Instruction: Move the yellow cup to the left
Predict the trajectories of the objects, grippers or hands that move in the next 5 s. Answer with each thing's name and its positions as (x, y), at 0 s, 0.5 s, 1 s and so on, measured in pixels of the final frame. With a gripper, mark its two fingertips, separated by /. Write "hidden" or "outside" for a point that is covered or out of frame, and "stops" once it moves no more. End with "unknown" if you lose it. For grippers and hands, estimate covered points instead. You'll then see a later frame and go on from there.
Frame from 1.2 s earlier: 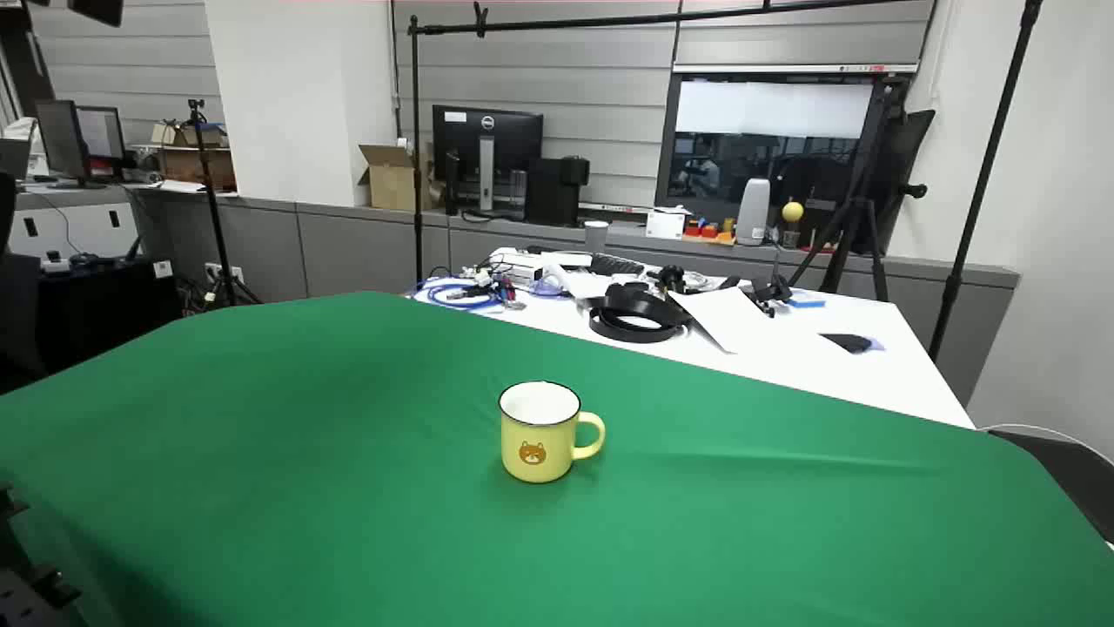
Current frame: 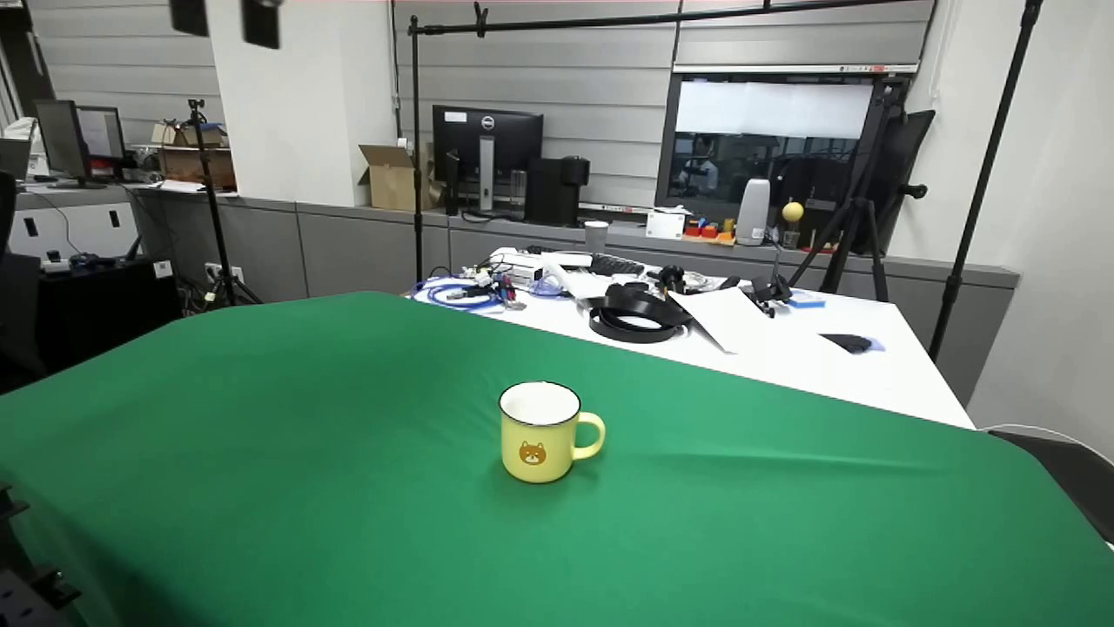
black robot gripper: (190, 33)/(261, 45) (404, 127)/(475, 136) (476, 178)/(549, 189) (498, 240)/(569, 252) (498, 300)/(565, 312) (497, 317)/(562, 329) (494, 343)/(556, 361) (490, 378)/(547, 404) (501, 409)/(529, 421) (510, 414)/(522, 419) (491, 410)/(501, 412)

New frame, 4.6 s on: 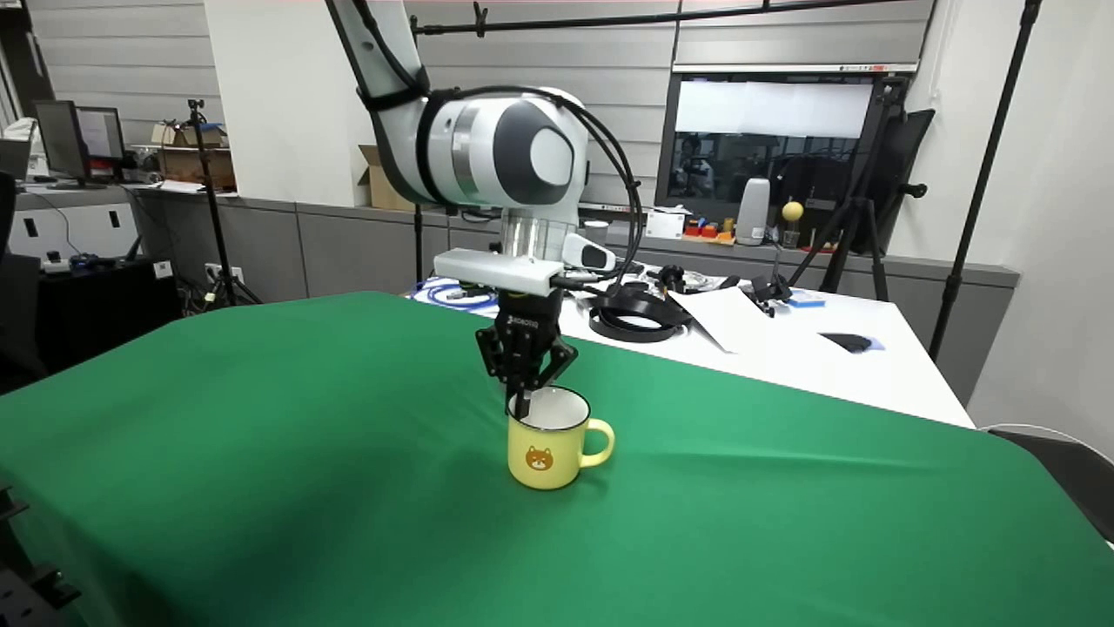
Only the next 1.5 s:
yellow cup with bear print: (550, 439) (526, 427) (505, 409) (497, 411)
black robot gripper: (512, 415)/(520, 418) (486, 408)/(497, 410) (467, 392)/(477, 394) (445, 389)/(470, 394)

